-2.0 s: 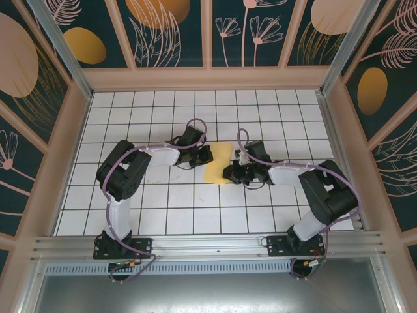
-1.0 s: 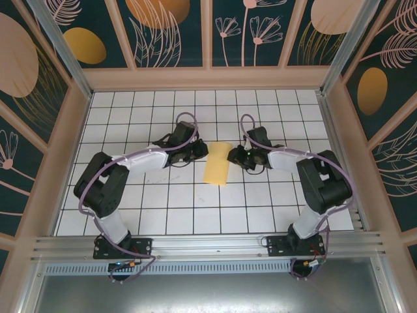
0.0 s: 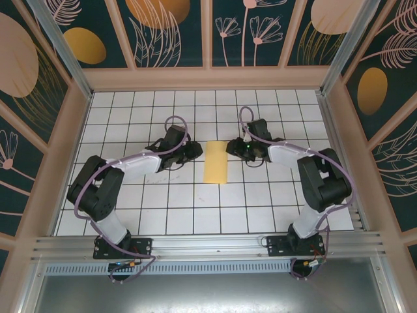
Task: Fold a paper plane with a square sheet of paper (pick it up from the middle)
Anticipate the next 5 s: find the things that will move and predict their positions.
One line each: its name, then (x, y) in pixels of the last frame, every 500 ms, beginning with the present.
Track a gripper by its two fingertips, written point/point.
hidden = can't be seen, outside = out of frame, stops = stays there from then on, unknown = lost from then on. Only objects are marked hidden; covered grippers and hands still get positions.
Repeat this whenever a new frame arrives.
robot's left gripper: (193, 153)/(200, 150) (198, 159)/(205, 155) (202, 156)/(209, 152) (204, 158)/(211, 154) (208, 157)/(213, 154) (210, 157)/(213, 154) (209, 159)/(212, 156) (210, 158)/(213, 156) (210, 158)/(213, 156) (208, 156)/(212, 153) (185, 150)/(191, 145)
robot's right gripper: (228, 150)/(234, 153) (221, 157)/(227, 161) (222, 161)/(227, 164) (222, 161)/(227, 164) (222, 161)/(227, 164) (222, 153)/(230, 157) (215, 166)/(225, 164) (204, 180)/(214, 172) (204, 177)/(210, 172) (208, 170)/(209, 170) (204, 169)/(204, 169)

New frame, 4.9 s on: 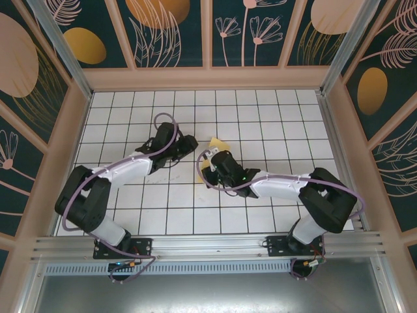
robot's left gripper: (189, 148)/(195, 143) (190, 163)/(191, 162) (197, 173)/(198, 173) (198, 176)/(199, 175) (201, 174)/(202, 173) (204, 176)/(205, 176) (204, 177)/(205, 177) (204, 175)/(204, 175) stops
robot's right gripper: (205, 170)/(205, 170) (204, 167)/(204, 167) (206, 171)/(207, 171) (212, 172)/(212, 172) (212, 173)/(212, 173) (212, 173)/(212, 173) (215, 172)/(215, 172) (223, 167)/(223, 167) stops

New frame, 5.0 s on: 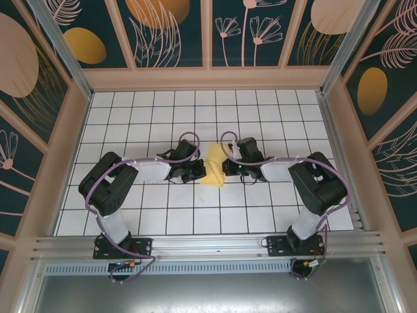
robot's left gripper: (203, 174)/(204, 174) (203, 174)/(204, 174) (203, 174)/(204, 174) (203, 174)/(204, 174) (203, 174)/(204, 174) (203, 174)/(204, 174) (203, 163)/(204, 163) (215, 162)/(215, 162) (214, 166)/(214, 166) stops

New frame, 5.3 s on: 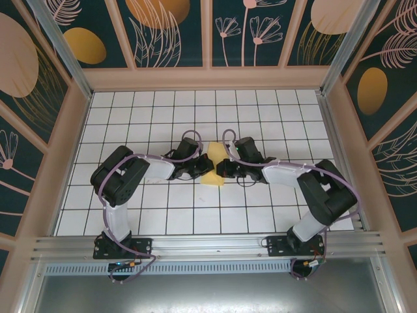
robot's right gripper: (216, 170)/(216, 170) (214, 175)/(214, 175) (216, 177)/(216, 177) (218, 180)/(218, 180) (217, 179)/(217, 179) (219, 182)/(219, 182) (222, 184)/(222, 184) (225, 186)/(225, 186) (219, 180)/(219, 180) stops

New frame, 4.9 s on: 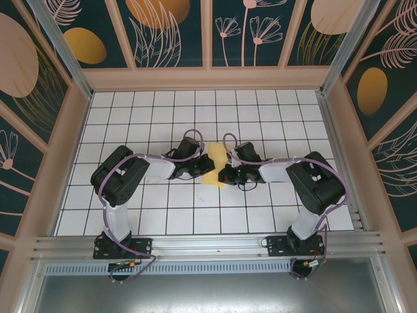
robot's left gripper: (212, 168)/(214, 167) (205, 161)/(206, 160) (197, 154)/(199, 153) (209, 158)/(210, 157) (211, 162)/(212, 162) (204, 157)/(207, 156) (208, 155)/(210, 154) (210, 162)/(211, 162) stops

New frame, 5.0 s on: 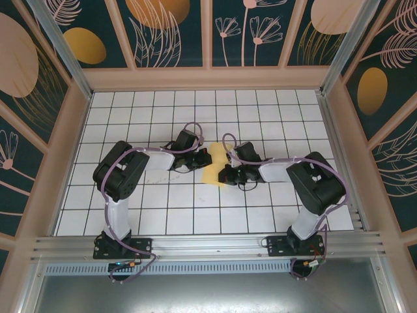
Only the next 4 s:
yellow folded paper: (217, 164) (217, 164) (217, 164) (216, 164) (214, 164) (213, 164) (212, 164) (222, 145) hidden
robot's left gripper: (210, 162)/(211, 162) (210, 162)/(211, 162) (210, 162)/(211, 162) (210, 162)/(211, 162) (210, 162)/(211, 162) (207, 163)/(208, 163) (200, 157)/(204, 155) (180, 144)/(186, 141) (161, 139)/(179, 132)
robot's right gripper: (219, 180)/(219, 180) (223, 186)/(223, 186) (225, 169)/(230, 171) (223, 169)/(228, 172) (221, 167)/(226, 170) (219, 165)/(221, 167) (219, 166)/(220, 167) (226, 149)/(226, 149) (247, 141)/(248, 141)

